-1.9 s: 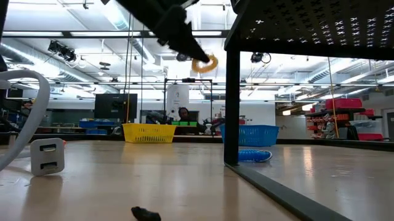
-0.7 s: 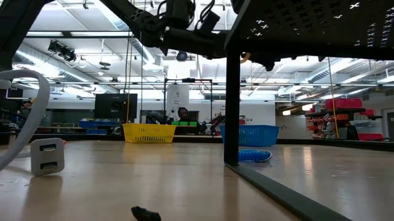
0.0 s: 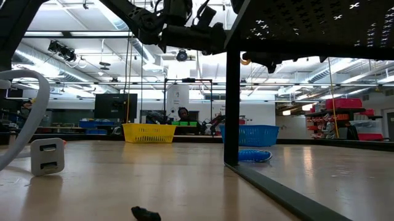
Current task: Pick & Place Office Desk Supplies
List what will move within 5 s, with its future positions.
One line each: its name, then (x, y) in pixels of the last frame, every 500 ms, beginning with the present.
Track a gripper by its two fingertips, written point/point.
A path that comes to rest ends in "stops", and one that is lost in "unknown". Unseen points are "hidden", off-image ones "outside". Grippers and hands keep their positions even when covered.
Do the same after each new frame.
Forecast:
yellow coiled wristband: (244, 57) (247, 69) (247, 100) (253, 111) hidden hidden hidden hidden hidden hidden hidden
robot's left gripper: (238, 45)/(242, 44) (222, 40)/(225, 34) (219, 49)/(221, 43) (212, 61)/(213, 56) (212, 61)/(213, 57) (206, 69)/(204, 60) (201, 95)/(194, 76) (229, 132)/(227, 119) (240, 147)/(238, 139) (247, 144)/(245, 140) (250, 162)/(249, 161)
robot's right gripper: (242, 55)/(242, 56) (245, 69)/(245, 70) (245, 100)/(245, 100) (251, 111)/(252, 112) (250, 110)/(251, 111) (231, 41)/(231, 44) outside outside stops

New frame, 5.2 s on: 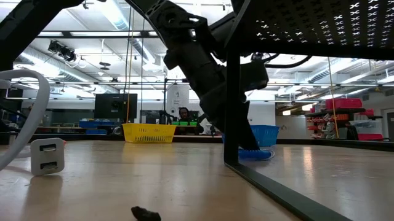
blue coiled wristband: (252, 155) (232, 142) (218, 126) (213, 106) (213, 89) (224, 73) (230, 64) hidden hidden (241, 75) (247, 86)
robot's left gripper: (249, 158)/(249, 159) (230, 151)/(230, 152) (220, 117)/(220, 117) (214, 103)/(214, 104) (207, 81)/(207, 81) (226, 61)/(226, 61) (235, 63)/(235, 63) (236, 61)/(236, 61) (237, 61)/(237, 61) (233, 64)/(234, 63) (208, 46)/(208, 41)
robot's right gripper: outside outside outside outside (254, 45)/(256, 45) (253, 54)/(254, 59) (250, 52)/(251, 61) (241, 56)/(242, 66) (233, 57)/(234, 66) (234, 68)/(234, 69) (242, 86)/(242, 87)

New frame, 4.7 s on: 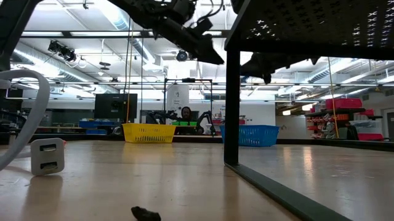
blue coiled wristband: (241, 75) (252, 94) (256, 105) (254, 109) hidden hidden hidden hidden hidden hidden hidden
robot's left gripper: (221, 62)/(224, 62) (197, 47)/(195, 41) (168, 48)/(167, 42) (161, 49)/(160, 43) (158, 61)/(157, 55) (142, 90)/(142, 84) (94, 117)/(94, 113) (52, 134)/(53, 131) (44, 150)/(45, 152) (60, 128)/(61, 130) (49, 137)/(46, 145)
robot's right gripper: (235, 71)/(236, 72) (246, 93)/(246, 94) (251, 107)/(251, 107) (246, 110)/(247, 111) (240, 105)/(243, 107) (211, 39)/(211, 43) outside/(225, 0) (244, 4)/(243, 9) (244, 4)/(243, 8) (244, 6)/(242, 11) (244, 9)/(242, 13)

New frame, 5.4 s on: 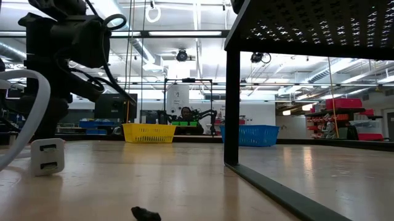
red coiled wristband: (49, 144) (63, 141) (148, 94) (206, 64) (225, 63) (237, 63) hidden (240, 91) (256, 110) (254, 125) hidden
robot's left gripper: (46, 143)/(44, 149) (69, 137)/(69, 137) (159, 80)/(159, 80) (204, 46)/(204, 46) (220, 50)/(220, 50) (234, 49)/(233, 49) (229, 50)/(229, 50) (218, 57)/(218, 57) (205, 70)/(205, 70) (200, 80)/(200, 80) (191, 62)/(191, 62)
robot's right gripper: (244, 9)/(242, 14) (245, 13)/(243, 17) (248, 32)/(245, 36) (237, 56)/(235, 62) (233, 55)/(229, 65) (234, 58)/(231, 66) (233, 62)/(233, 62) (239, 89)/(239, 89) (256, 103)/(256, 103) (255, 110)/(256, 110) (241, 97)/(243, 99)

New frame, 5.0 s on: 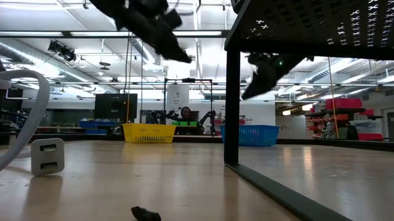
thin orange rubber band: hidden hidden hidden hidden hidden hidden (103, 118) (172, 98) (157, 110) (150, 120) (152, 125)
robot's left gripper: (191, 62)/(191, 62) (146, 58)/(146, 58) (73, 91)/(72, 91) outside outside outside (112, 106)/(112, 106) (179, 83)/(179, 83) (161, 98)/(161, 98) (151, 112)/(151, 112) (153, 110)/(156, 111)
robot's right gripper: (241, 97)/(243, 99) (223, 18)/(217, 25) outside/(230, 4) (236, 9)/(233, 14) (237, 13)/(234, 18) (239, 17)/(236, 21) (242, 24)/(236, 28) (258, 23)/(250, 28) (263, 27)/(254, 33) stops

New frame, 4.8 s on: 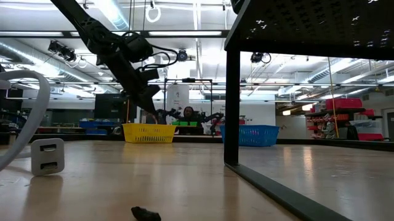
blue coiled wristband: hidden hidden hidden hidden hidden hidden hidden hidden hidden (62, 125) (174, 83)
robot's left gripper: (152, 113)/(154, 113) (157, 104)/(162, 103) (131, 96)/(134, 90) (42, 97)/(50, 90) outside outside outside outside outside (55, 120)/(55, 119) (169, 80)/(169, 80)
robot's right gripper: (263, 28)/(253, 34) (263, 30)/(253, 36) (263, 33)/(254, 39) (263, 31)/(254, 38) (263, 31)/(254, 38) (265, 29)/(254, 36) (264, 28)/(254, 36) (264, 27)/(254, 35) (264, 27)/(254, 35) (264, 27)/(254, 35) (251, 53)/(246, 55)

